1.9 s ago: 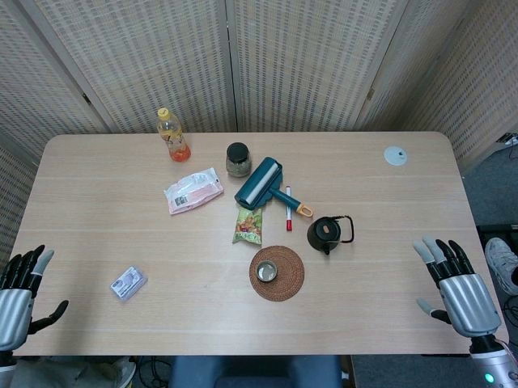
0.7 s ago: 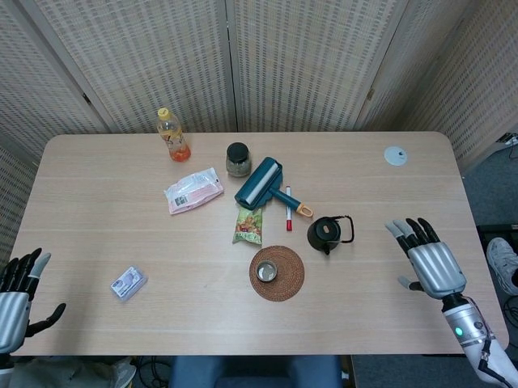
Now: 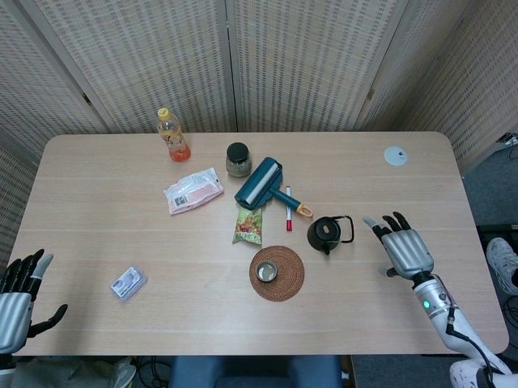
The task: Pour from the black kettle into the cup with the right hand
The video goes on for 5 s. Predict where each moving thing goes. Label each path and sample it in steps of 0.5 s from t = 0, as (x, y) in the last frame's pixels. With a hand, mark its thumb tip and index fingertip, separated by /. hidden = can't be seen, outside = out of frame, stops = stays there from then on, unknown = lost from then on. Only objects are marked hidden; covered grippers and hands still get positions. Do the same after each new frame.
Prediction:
black kettle: (327, 234) (327, 234) (327, 234) (327, 234) (327, 234) (328, 239) (329, 244) (329, 246) (328, 246) (324, 241) (321, 237)
left robot hand: (66, 306)/(53, 255) (67, 306)/(54, 255) (62, 307)/(48, 257) (61, 308)/(46, 257) (61, 307)/(48, 257) (61, 307)/(47, 257) (61, 307)/(47, 257) (61, 308)/(46, 258) (59, 309)/(44, 259) (56, 311)/(40, 260) (55, 311)/(39, 260)
right robot hand: (380, 269)/(363, 218) (375, 264)/(355, 214) (350, 247)/(333, 209) (342, 234)/(329, 201) (344, 234)/(333, 204) (351, 246)/(337, 214) (359, 261)/(340, 221) (358, 273)/(335, 226) (348, 269)/(325, 222) (338, 259)/(316, 213) (338, 258)/(317, 216)

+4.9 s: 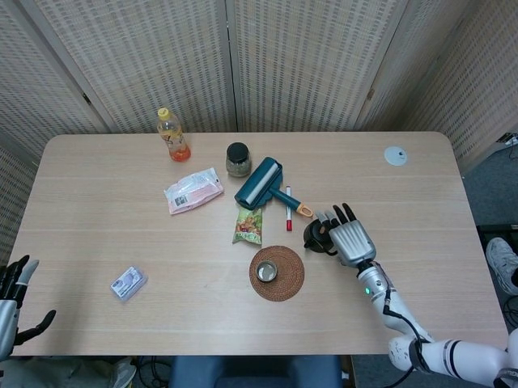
black kettle: (321, 237) (321, 236) (321, 236) (321, 236) (321, 236) (321, 236) (322, 236) (323, 238) (326, 241) (328, 243) (330, 245)
right robot hand: (337, 256)/(315, 213) (343, 266)/(325, 231) (338, 266)/(324, 235) (330, 268)/(323, 237) (318, 271)/(323, 236) (321, 268)/(326, 236) (322, 271)/(327, 239) (324, 275)/(329, 243) (327, 279)/(332, 247) (331, 282)/(336, 251) (335, 277)/(335, 248)

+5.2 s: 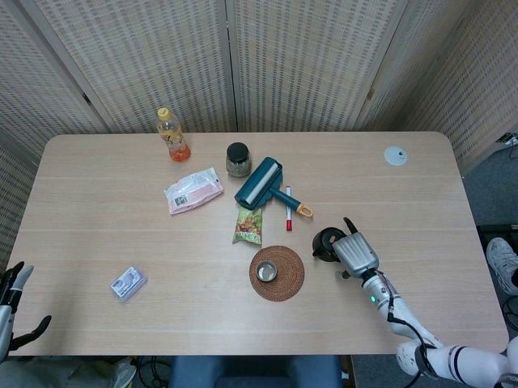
black kettle: (330, 245) (329, 246) (333, 251) (328, 247) (325, 247) (324, 246) (319, 246) (303, 247) (290, 244) (285, 242) (283, 242)
left robot hand: (50, 316)/(32, 266) (49, 317)/(32, 267) (51, 317)/(34, 267) (50, 318)/(33, 268) (49, 317)/(32, 267) (47, 318)/(29, 268) (45, 318)/(27, 268) (41, 319)/(22, 270) (36, 322)/(14, 272) (34, 323)/(11, 274) (33, 324)/(9, 275)
right robot hand: (338, 273)/(333, 245) (326, 266)/(326, 240) (312, 260)/(328, 238) (312, 243)/(325, 234) (314, 238)/(322, 233) (310, 238)/(319, 234) (303, 241)/(311, 236) (284, 247)/(289, 241) (267, 247)/(270, 239) (262, 254)/(261, 244) (260, 257)/(258, 247)

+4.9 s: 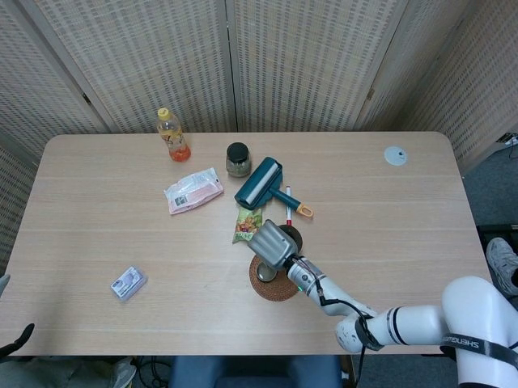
black kettle: (283, 242) (281, 242) (280, 241) (280, 240) (281, 239) (282, 238) (281, 241) (282, 244) (291, 244) (314, 238) (328, 235)
left robot hand: (33, 324)/(10, 275) (32, 326)/(8, 276) (31, 327)/(6, 278) (30, 327)/(5, 278) (29, 327)/(4, 279) (29, 328)/(3, 279) (27, 329)/(1, 280) (28, 329)/(2, 280) (35, 326)/(13, 276) (43, 324)/(23, 274) (48, 324)/(29, 274)
right robot hand: (261, 256)/(258, 247) (259, 260)/(255, 250) (258, 263)/(253, 253) (258, 264)/(253, 254) (259, 263)/(253, 254) (259, 263)/(253, 254) (259, 264)/(253, 254) (259, 262)/(255, 251) (269, 249)/(272, 240) (295, 233)/(303, 227) (316, 239)/(326, 222)

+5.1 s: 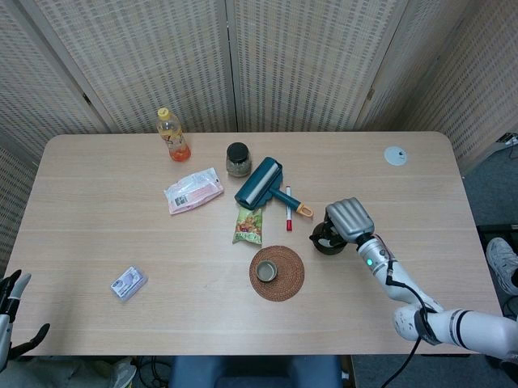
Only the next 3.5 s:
right robot hand: (320, 241)/(329, 221) (325, 242)/(333, 223) (326, 245)/(334, 225) (326, 246)/(335, 225) (328, 249)/(333, 225) (328, 251)/(329, 221) (337, 245)/(326, 196) (384, 244)/(372, 192)

